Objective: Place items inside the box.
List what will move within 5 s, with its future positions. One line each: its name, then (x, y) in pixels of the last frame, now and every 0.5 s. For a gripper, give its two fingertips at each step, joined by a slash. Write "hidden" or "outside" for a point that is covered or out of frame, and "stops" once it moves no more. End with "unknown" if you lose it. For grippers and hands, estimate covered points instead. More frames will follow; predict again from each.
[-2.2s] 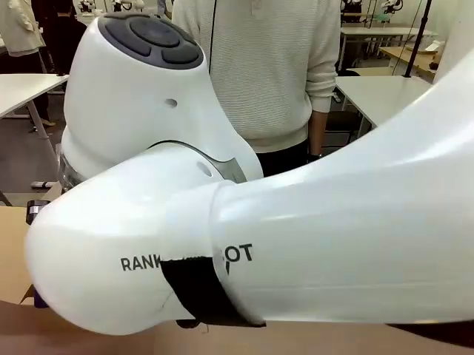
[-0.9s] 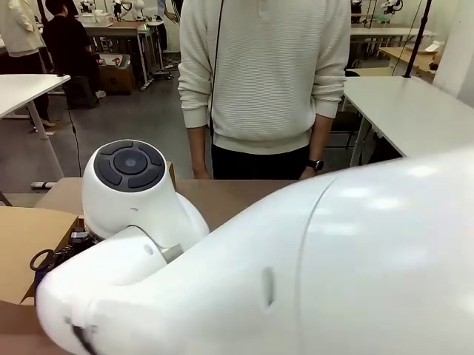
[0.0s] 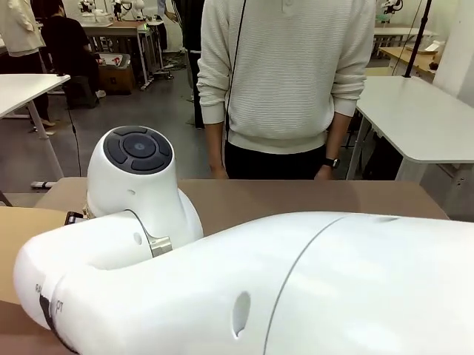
robot's right gripper: (130, 250)/(85, 244) (150, 237)/(102, 232) (195, 243)/(158, 241) (204, 249)/(166, 250) (255, 212)/(230, 198) (393, 200)/(396, 181) (401, 189)/(403, 165) outside outside stops

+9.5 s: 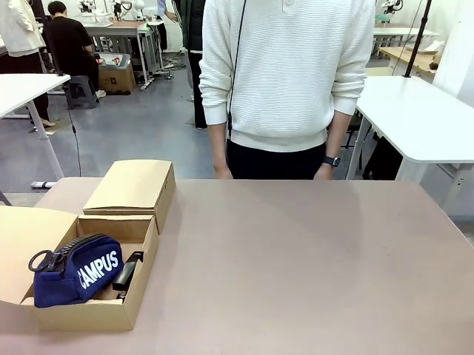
cardboard box with hinged lid: (76, 266) (76, 266) (76, 266) (76, 266) (76, 267) (76, 268) (76, 267) (76, 267) (76, 260) (76, 251) (76, 247)
robot's left gripper: outside outside outside outside outside outside outside outside outside/(4, 212) outside outside

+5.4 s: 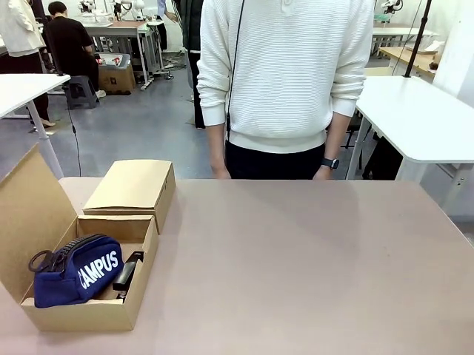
blue CAMPUS pencil case: (78, 271) (78, 271) (78, 271) (79, 272) (83, 272) (87, 272) (87, 272) (89, 273) (91, 275) stops
cardboard box with hinged lid: (77, 245) (78, 245) (78, 245) (87, 252) (89, 256) (90, 259) (90, 260) (90, 263) (90, 266) stops
robot's left gripper: outside/(2, 229) outside/(17, 217) outside/(17, 216) (6, 256)/(50, 211) (50, 245)/(86, 205) (72, 250)/(106, 214) (89, 246)/(120, 212) (108, 242)/(132, 210) (123, 258)/(147, 225) (138, 255)/(157, 224) (139, 248)/(156, 217)

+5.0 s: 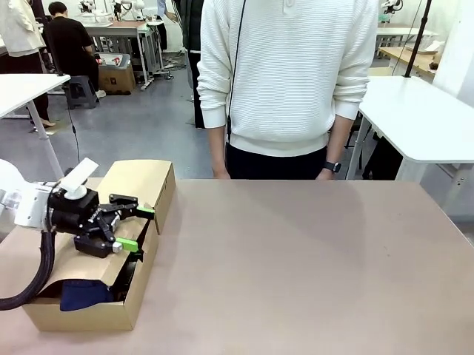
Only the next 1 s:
robot's left gripper: (139, 248)/(156, 217) (74, 209)/(95, 171) (30, 212)/(55, 172)

